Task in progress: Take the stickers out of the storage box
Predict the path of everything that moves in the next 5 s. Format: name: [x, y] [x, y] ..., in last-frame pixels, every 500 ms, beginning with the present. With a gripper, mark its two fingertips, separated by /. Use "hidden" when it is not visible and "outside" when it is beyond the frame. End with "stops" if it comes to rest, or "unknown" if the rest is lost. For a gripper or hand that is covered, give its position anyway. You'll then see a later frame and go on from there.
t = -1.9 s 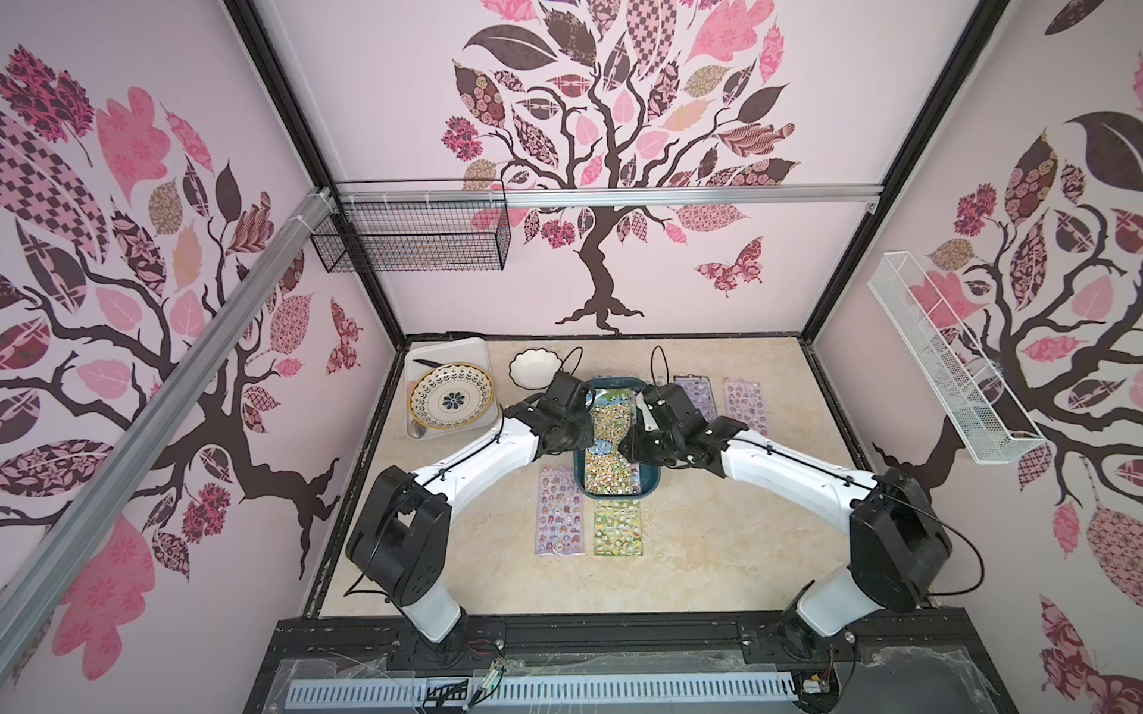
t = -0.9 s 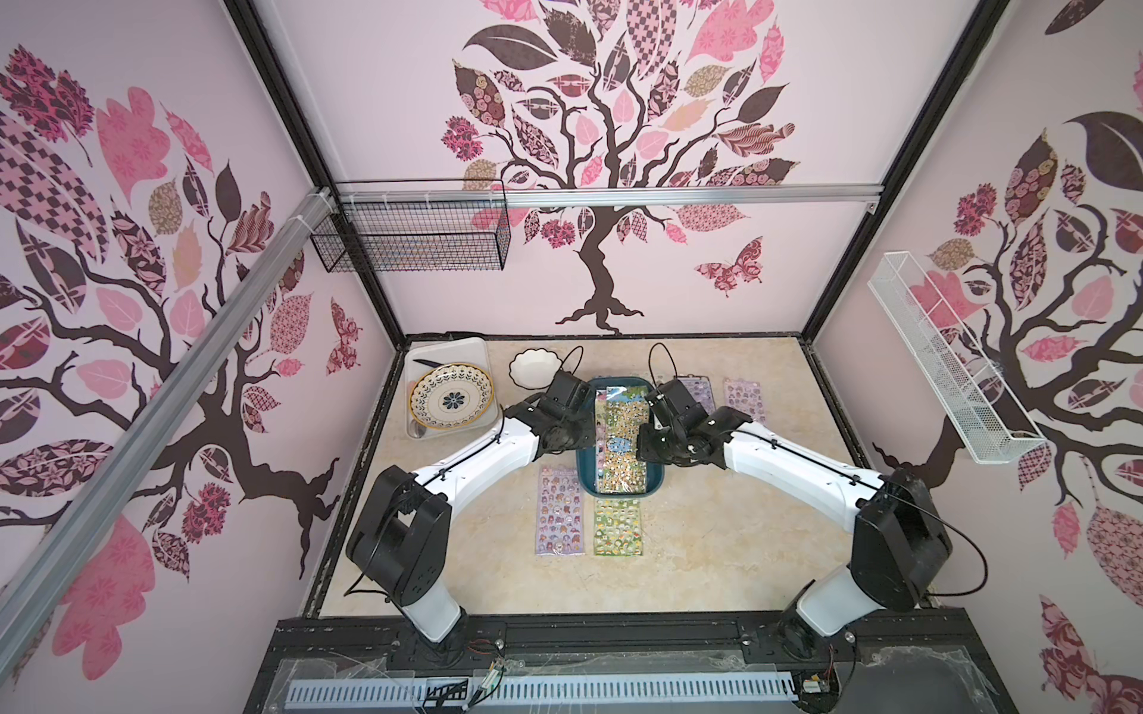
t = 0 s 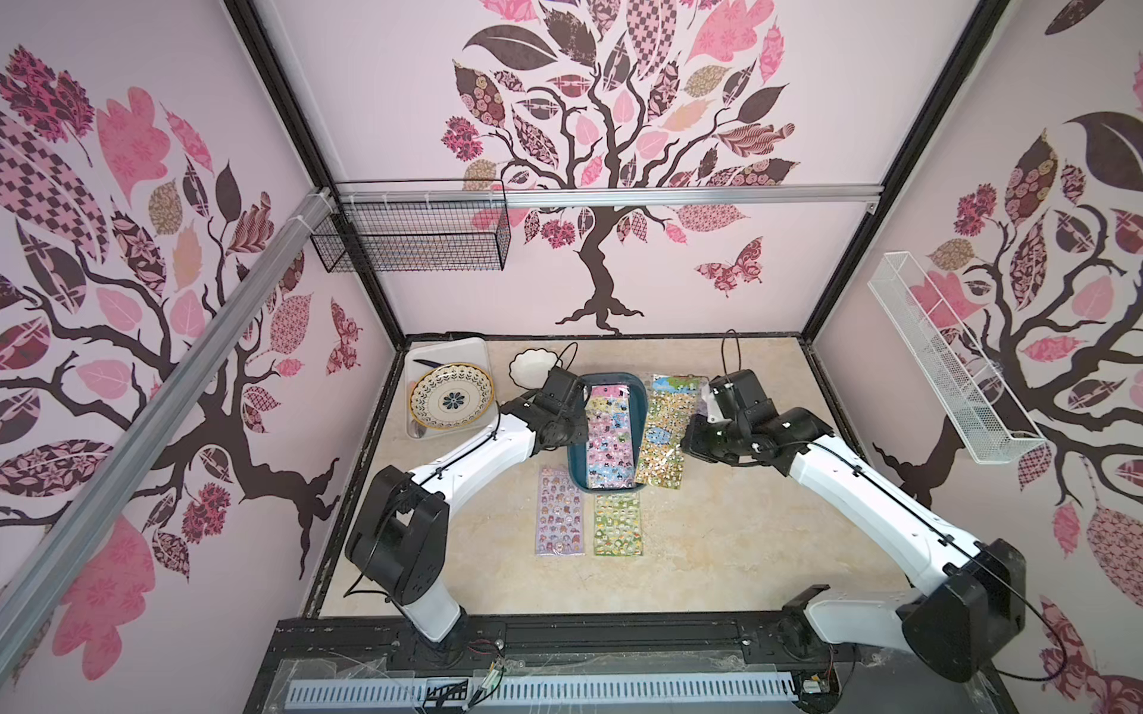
teal storage box: [607, 432] [579, 416] [583, 416] [585, 417] [595, 422] [615, 434] [621, 437] [620, 439] [618, 441] [618, 438] [603, 429]
yellow-brown sticker sheet: [666, 430] [686, 487] [676, 497] stops
pink multicoloured sticker sheet: [609, 436] [577, 419] [581, 419] [584, 420] [594, 426] [615, 438] [621, 441] [617, 442] [613, 444] [621, 438] [635, 428]
left gripper: [570, 437]/[579, 437] [538, 425]/[546, 423] [541, 425]/[550, 423] [544, 425]/[553, 424] [554, 429]/[563, 429] [575, 440]/[584, 440] [582, 443]/[591, 443] [579, 444]/[588, 444] [577, 444]/[586, 444] [578, 443]/[587, 443] [564, 436]/[573, 436]
right gripper: [682, 439]/[684, 446] [697, 486]/[698, 493] [688, 495]/[693, 502] [681, 487]/[691, 494] [682, 468]/[691, 478] [635, 443]/[644, 455] [620, 440]/[632, 453] [617, 445]/[631, 455] [625, 449]/[630, 457] [635, 448]/[638, 456] [651, 443]/[653, 450]

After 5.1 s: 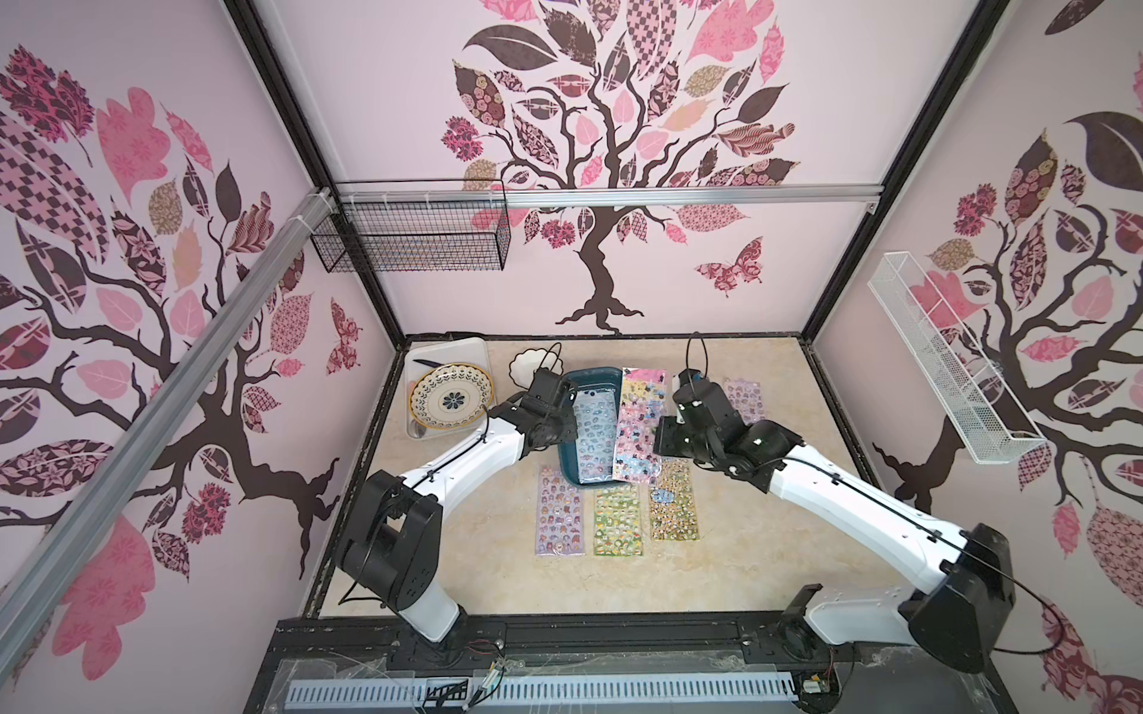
teal storage box: [598, 427] [597, 425] [597, 425] [599, 425] [600, 425] [600, 425] [603, 425] [613, 431] [622, 436] [618, 438] [613, 439]
pink multicoloured sticker sheet: [639, 425] [693, 460] [720, 487] [721, 496] stops
pale blue sticker sheet: [598, 436] [596, 433] [595, 432] [597, 432] [598, 434] [598, 434] [601, 434] [613, 440] [620, 445] [614, 446] [608, 448]
left gripper: [559, 434]/[568, 434] [558, 433]/[567, 433] [558, 432]/[567, 432] [560, 432]/[568, 432] [561, 432]/[569, 432] [561, 432]/[570, 432] [562, 432]/[571, 432] [574, 437]/[582, 437] [581, 441]/[590, 441] [575, 444]/[584, 444] [571, 445]/[580, 445]
right gripper: [655, 441]/[657, 448] [698, 459]/[701, 466] [719, 477]/[723, 483] [722, 486]/[730, 491] [723, 492]/[736, 494] [723, 481]/[745, 483] [675, 460]/[688, 473] [623, 447]/[637, 461] [616, 450]/[634, 456] [609, 455]/[627, 461] [608, 458]/[621, 464]

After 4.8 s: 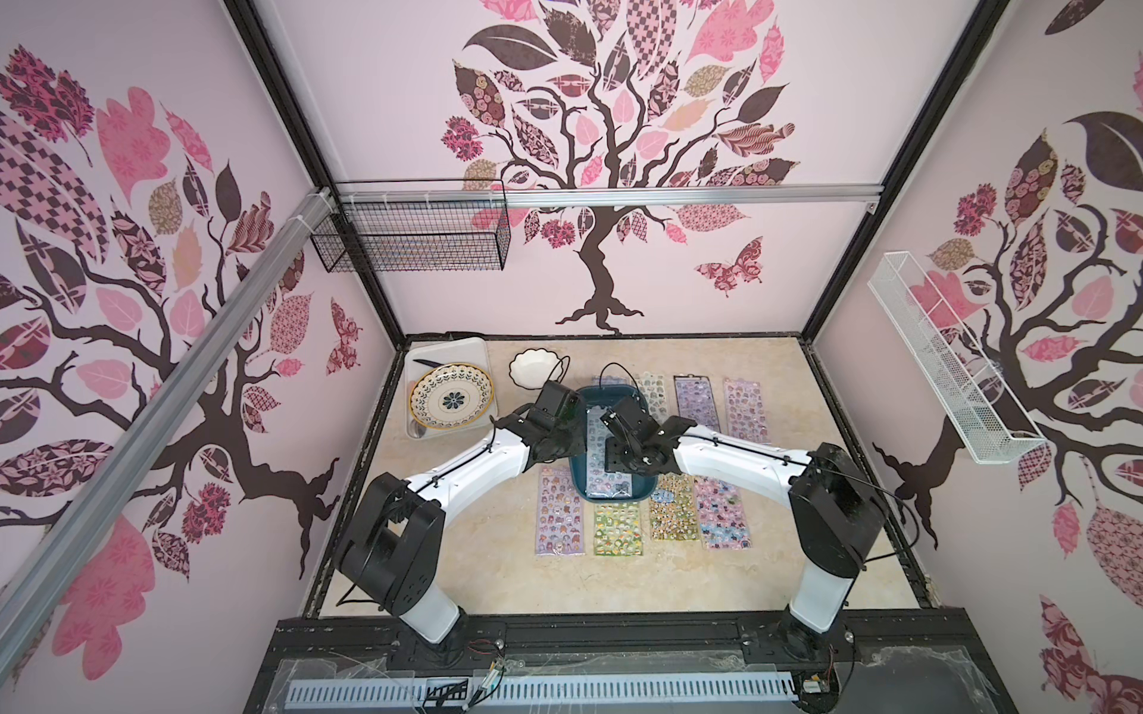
pale blue sticker sheet: [609, 450] [606, 445] [610, 438] [639, 426] [669, 413] [729, 456] [760, 486] [767, 494] stops
right gripper: [607, 461]/[623, 466] [608, 455]/[618, 461] [616, 447]/[621, 454] [649, 431]/[654, 438] [683, 415]/[686, 423] [733, 449]/[739, 454] [762, 475]/[769, 479] [770, 487]/[778, 489] [769, 493]/[777, 496] [762, 498]/[771, 501] [755, 502]/[765, 507]

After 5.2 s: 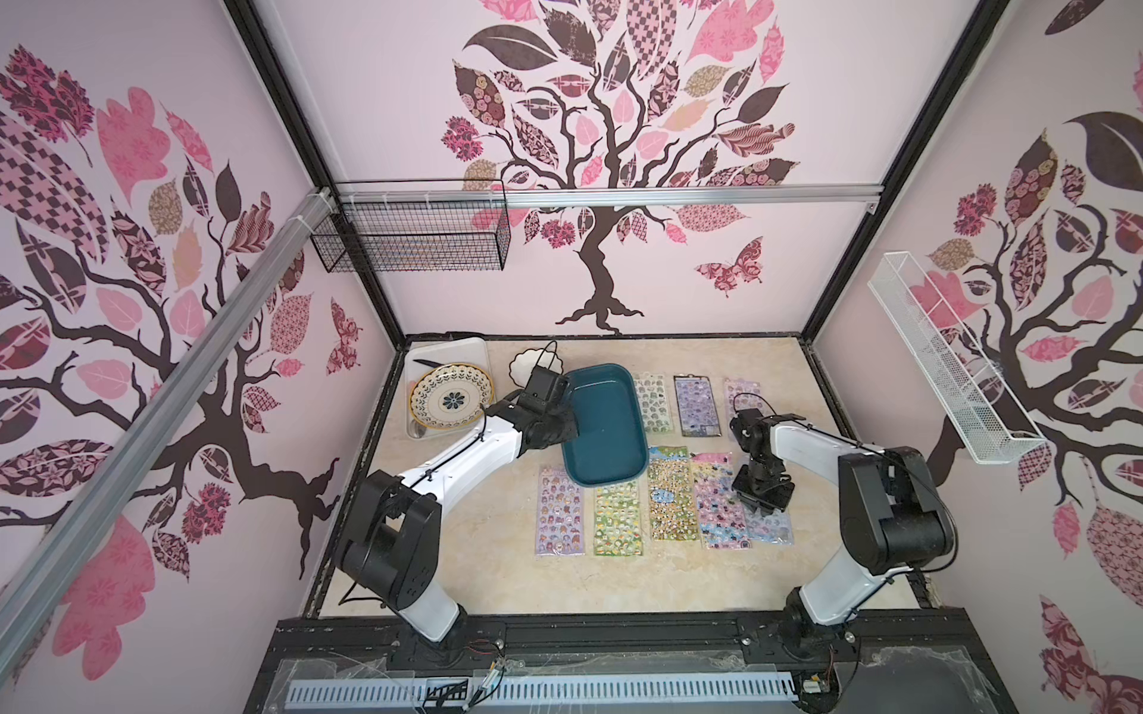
teal storage box: [604, 423] [604, 423] [602, 420] [569, 403] [514, 416] [483, 461] [468, 483] stops
left gripper: [563, 432]/[571, 430] [563, 432]/[571, 430] [560, 430]/[568, 428] [530, 419]/[539, 416] [478, 438]/[486, 433] [449, 483]/[457, 477] [431, 499]/[444, 488] [414, 466]/[437, 450] [402, 408]/[426, 392] [423, 419]/[446, 409] [446, 436]/[475, 430]
right gripper: [752, 503]/[763, 509] [756, 502]/[772, 510] [755, 481]/[778, 494] [697, 471]/[718, 485] [653, 475]/[670, 486] [652, 474]/[669, 485] [663, 468]/[680, 479] [688, 454]/[707, 463] [744, 419]/[767, 421] [754, 433]/[778, 430] [746, 432]/[773, 434]

